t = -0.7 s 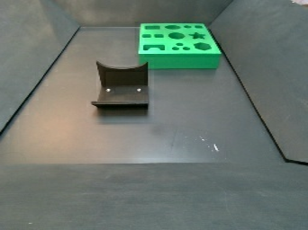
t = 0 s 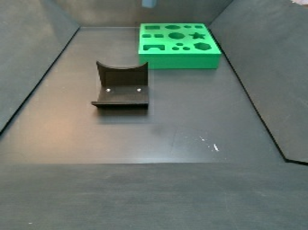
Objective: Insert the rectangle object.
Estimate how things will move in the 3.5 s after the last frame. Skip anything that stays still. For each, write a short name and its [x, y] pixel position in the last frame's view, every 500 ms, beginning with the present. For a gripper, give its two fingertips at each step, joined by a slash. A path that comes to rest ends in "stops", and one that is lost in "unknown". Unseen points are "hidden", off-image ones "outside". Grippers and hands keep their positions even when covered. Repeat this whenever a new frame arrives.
blue rectangular block: [149, 1] [149, 5] [149, 8] [150, 11] [152, 11] [154, 13] [156, 15] [155, 21]
robot gripper: outside outside [150, 5]/[149, 1] [149, 7]/[151, 3] [150, 8]/[154, 4] [152, 10]/[156, 5] [153, 13]/[157, 9] [152, 20]/[157, 16]

